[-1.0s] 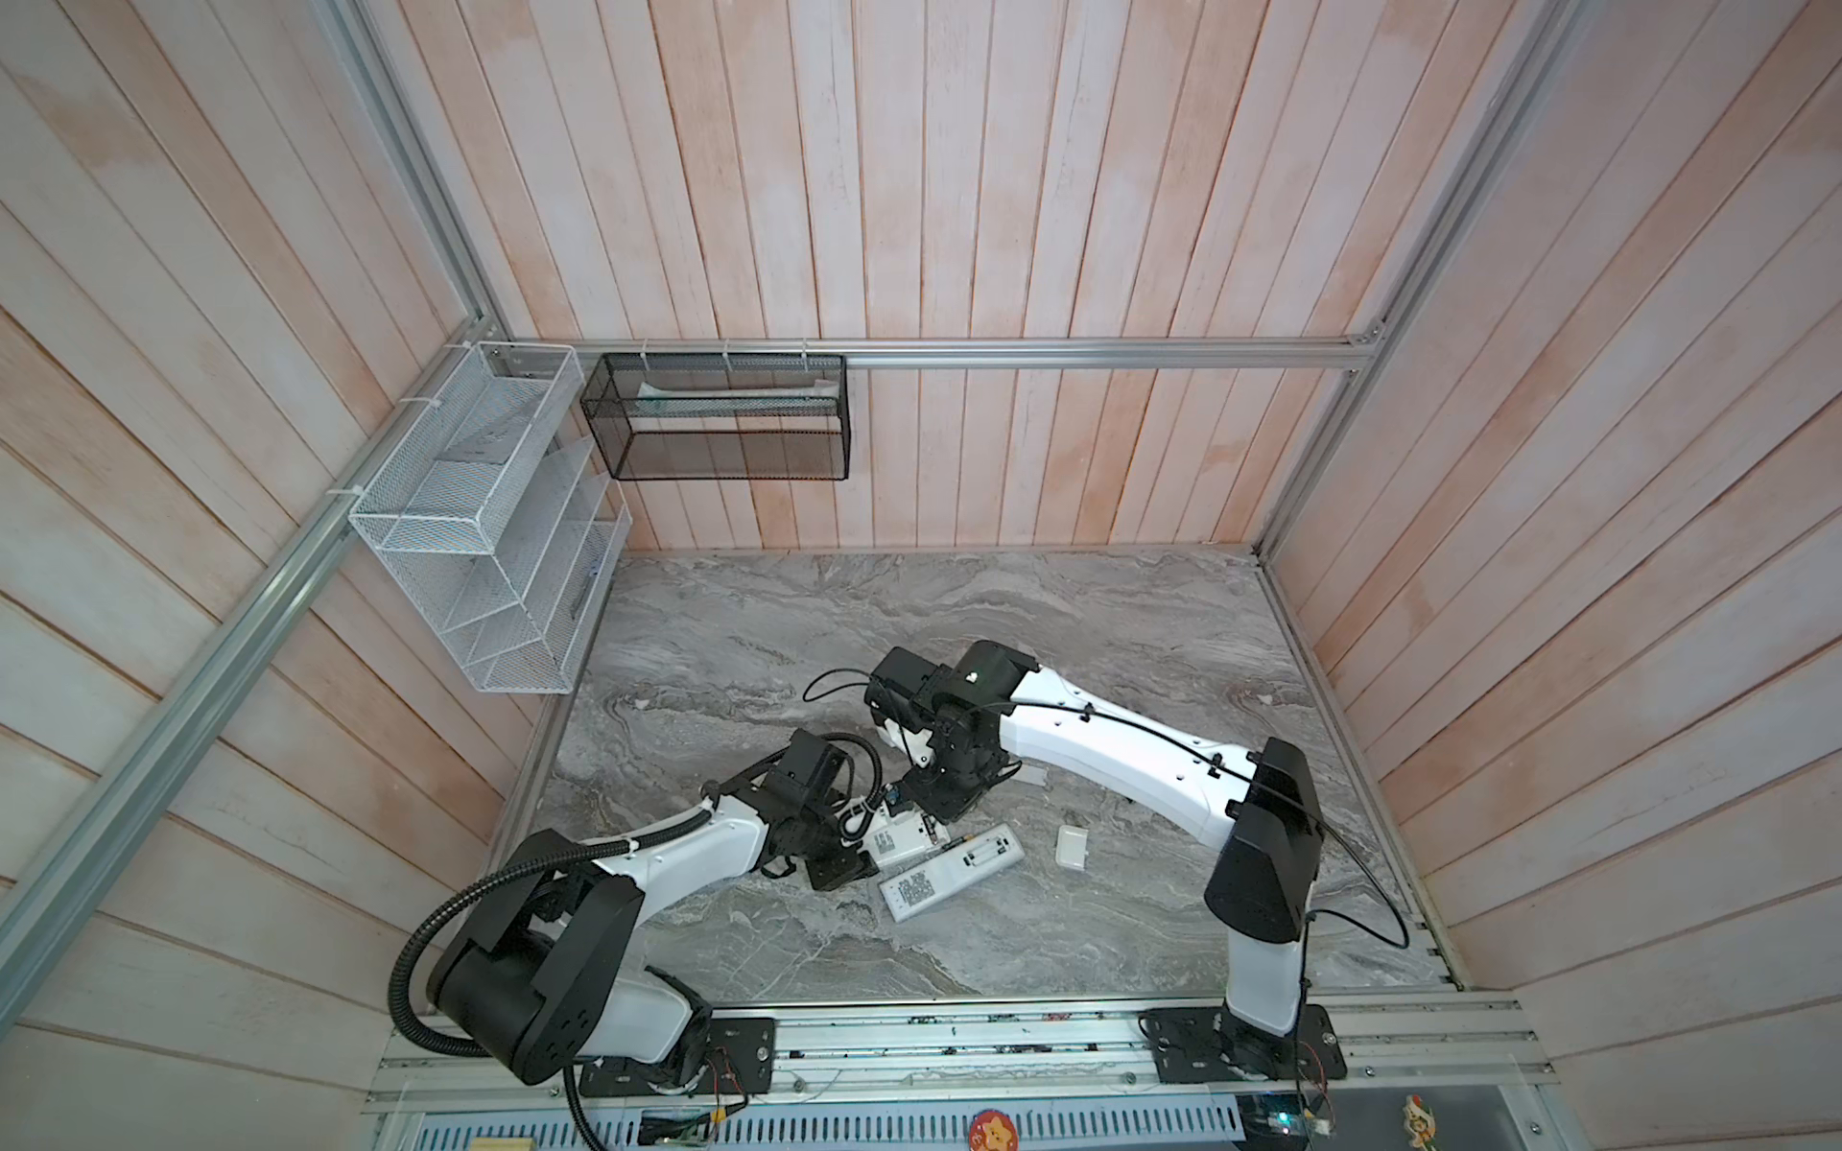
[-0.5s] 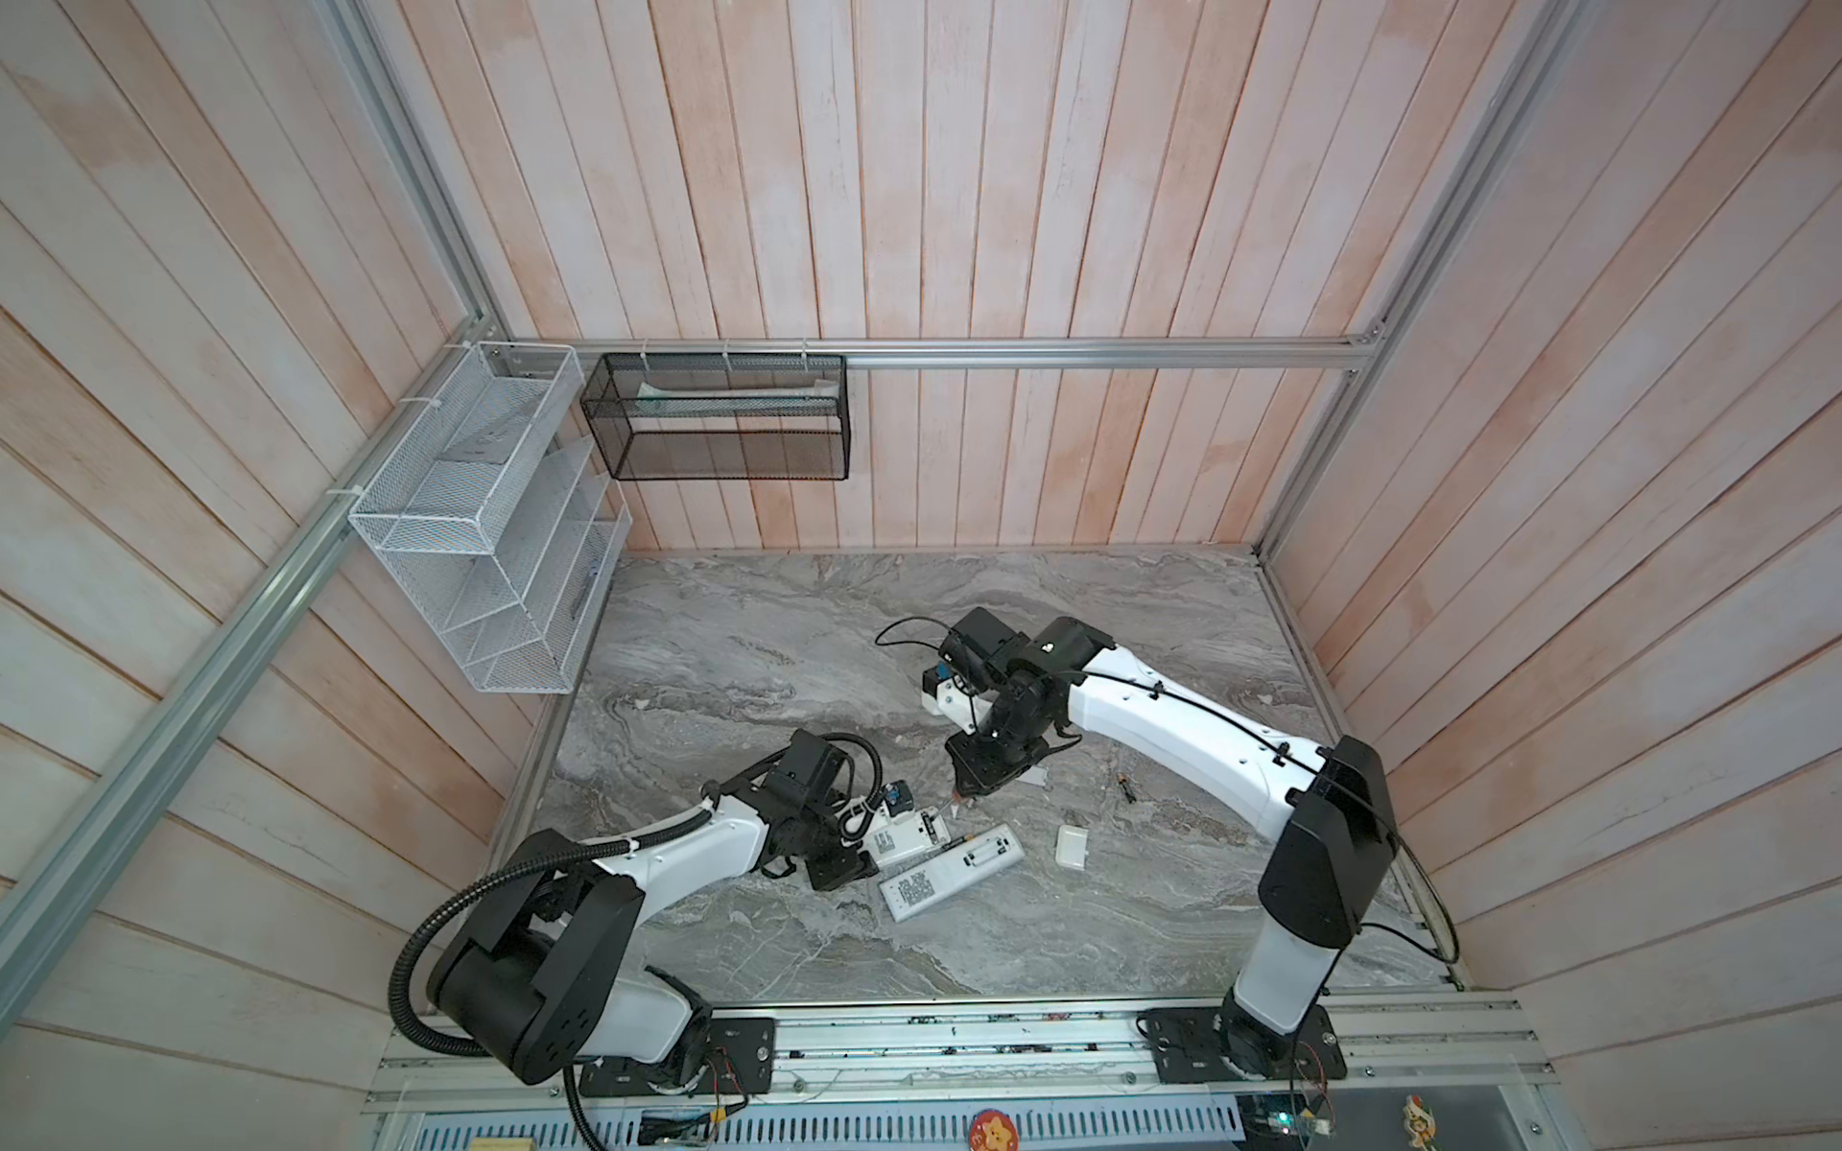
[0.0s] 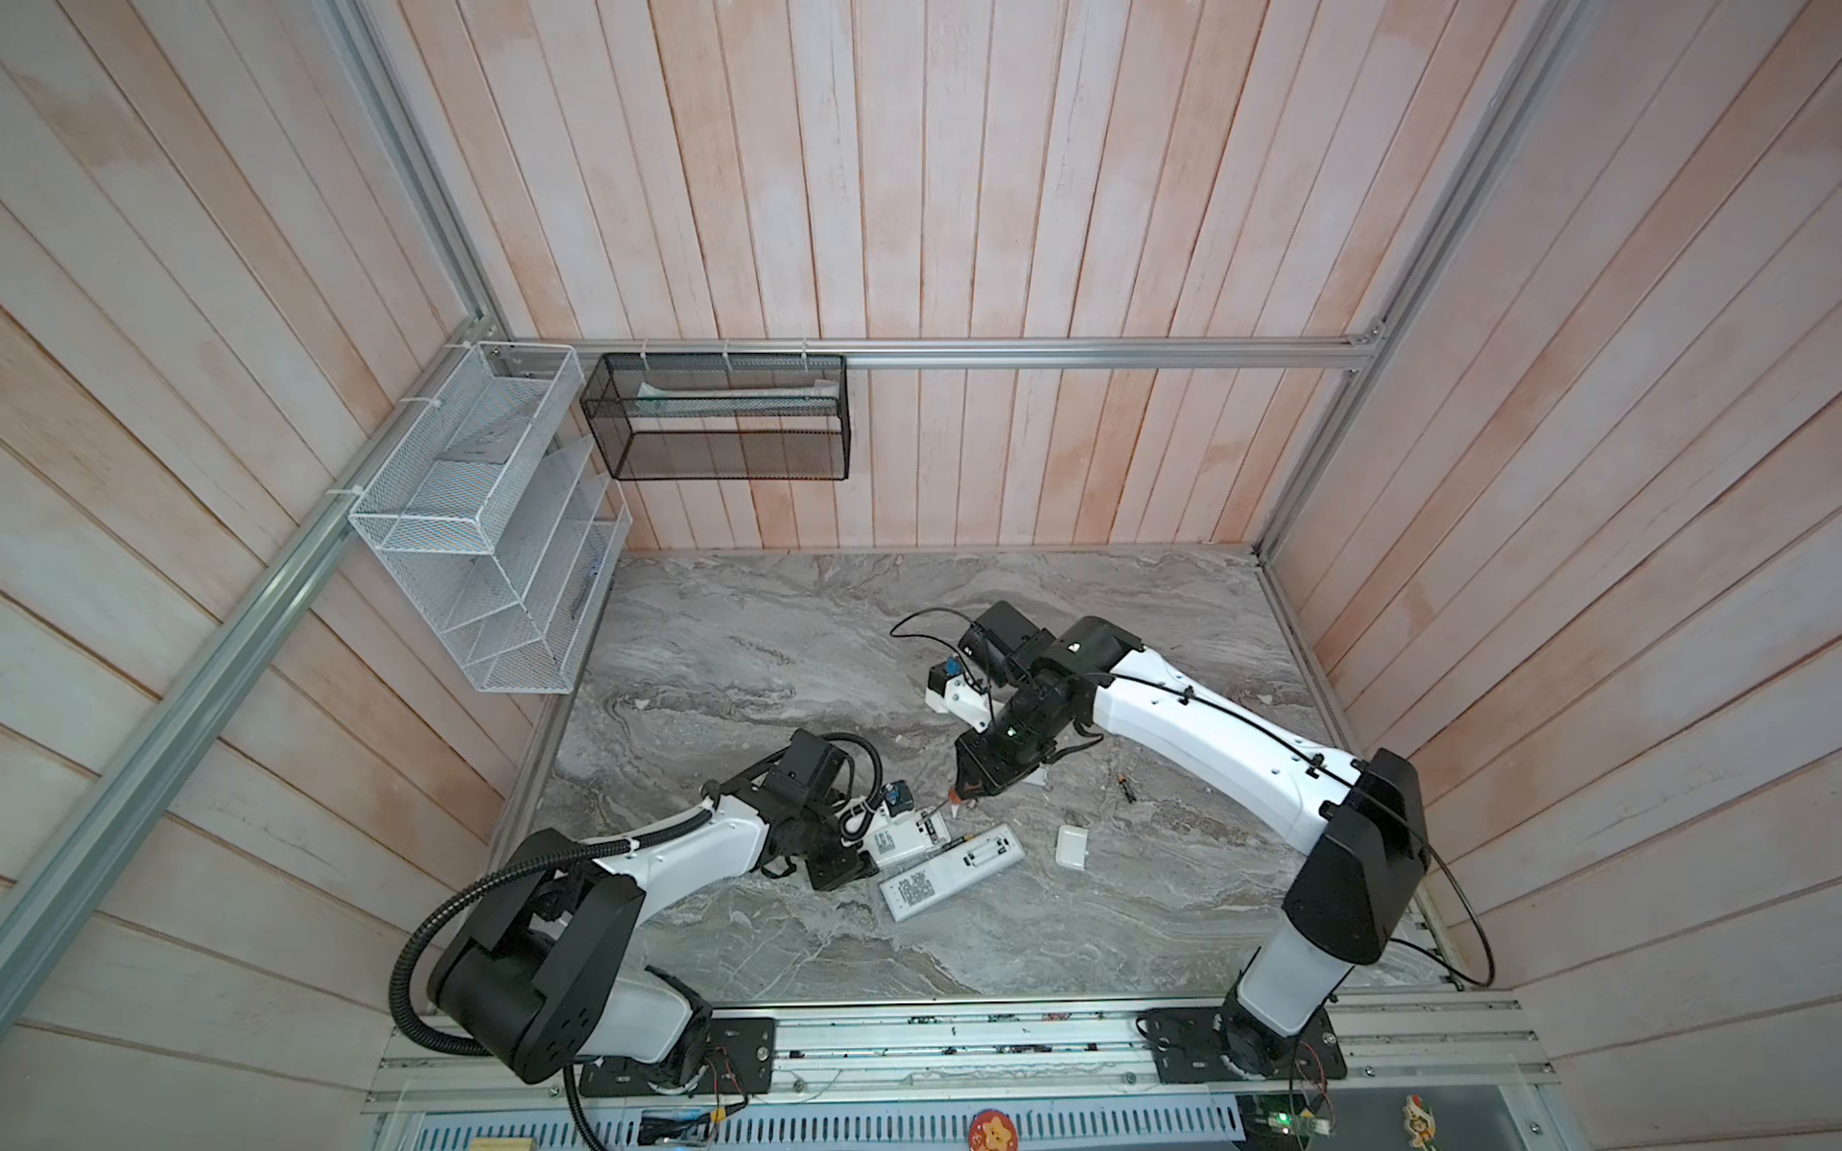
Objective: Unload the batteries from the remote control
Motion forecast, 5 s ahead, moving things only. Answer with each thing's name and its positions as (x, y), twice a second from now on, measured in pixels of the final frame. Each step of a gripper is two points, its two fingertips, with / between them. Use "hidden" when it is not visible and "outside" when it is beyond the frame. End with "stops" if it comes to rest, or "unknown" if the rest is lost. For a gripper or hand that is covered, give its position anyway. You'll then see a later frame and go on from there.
orange-handled screwdriver: (956, 797) (964, 809) (973, 800) (973, 791) (968, 795) (963, 793) (960, 770) (982, 708) (1000, 636) (987, 595) (947, 595)
small dark battery: (930, 826) (930, 826) (932, 826) (938, 826) (938, 827) (943, 827) (965, 820) stops
robot's left gripper: (862, 836)/(874, 871) (862, 836)/(874, 871) (862, 836)/(874, 871) (862, 836)/(874, 871) (862, 836)/(874, 871) (862, 835)/(874, 871) (861, 835)/(874, 871) (853, 817)/(877, 883) (873, 690)/(914, 754) (901, 606)/(926, 594) (908, 576)/(911, 562)
robot's right gripper: (960, 794)/(973, 786) (969, 810)/(982, 802) (980, 796)/(994, 788) (974, 785)/(988, 778) (965, 787)/(979, 780) (970, 799)/(984, 793) (967, 788)/(981, 782) (1004, 697)/(1019, 694) (1033, 631)/(1046, 629) (1018, 602)/(1027, 600) (961, 619)/(968, 614)

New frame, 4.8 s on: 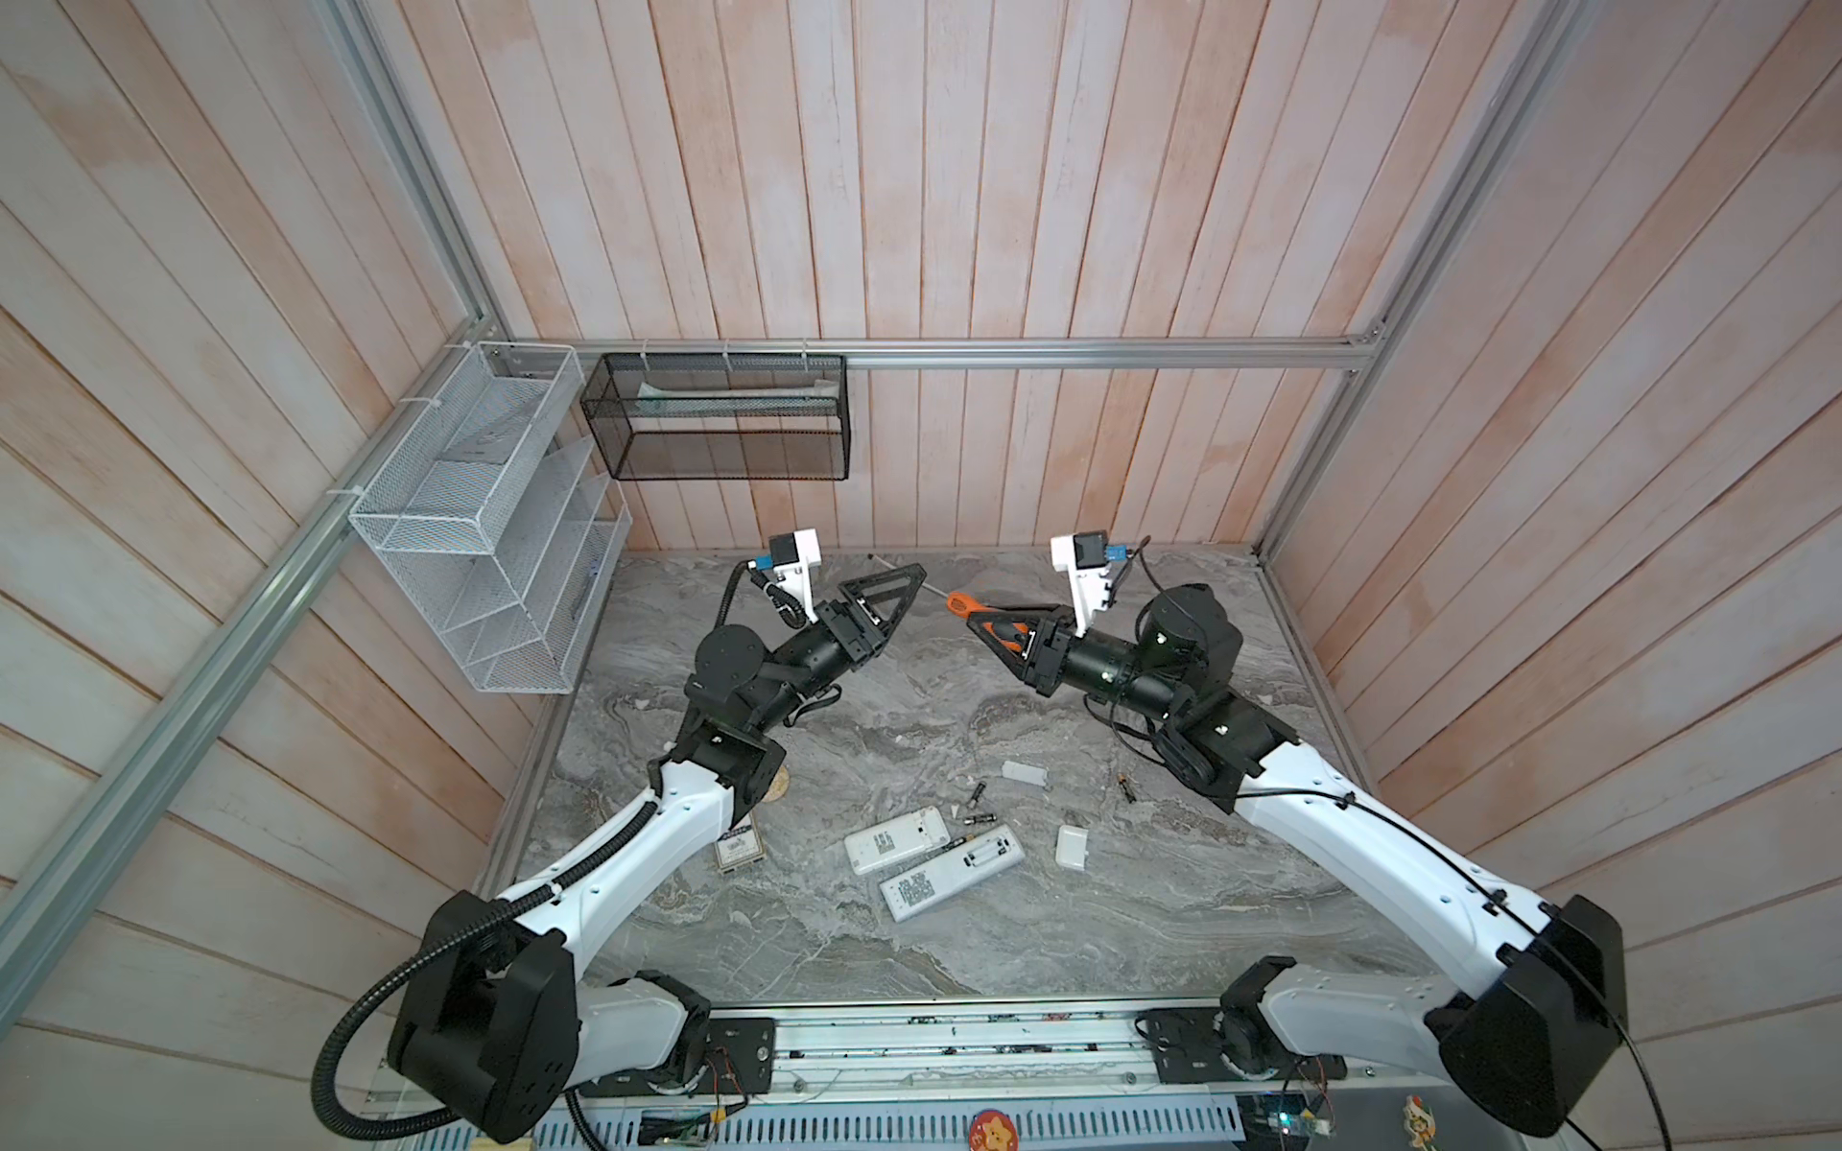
orange-handled screwdriver: (953, 599) (938, 590) (939, 605) (941, 631) (989, 645) (1050, 657) (1063, 680) (1064, 705) (1065, 731) stops
robot's left gripper: (911, 588)/(921, 570) (906, 565)/(906, 564) (905, 568)/(905, 567) (922, 582)/(924, 581) (919, 598)/(920, 598) (859, 608)/(898, 587) (813, 641)/(849, 605) (793, 645)/(825, 605) (780, 628)/(818, 590) (681, 666)/(745, 637) (652, 716)/(726, 698)
robot's right gripper: (970, 618)/(978, 613) (958, 616)/(965, 610) (973, 634)/(1010, 615) (957, 691)/(986, 665) (941, 709)/(949, 700) (1035, 694)/(1049, 694) (1059, 755)/(1075, 758) (1052, 755)/(1076, 759) (1071, 680)/(1102, 678) (1149, 706)/(1211, 697) (1213, 741)/(1284, 757)

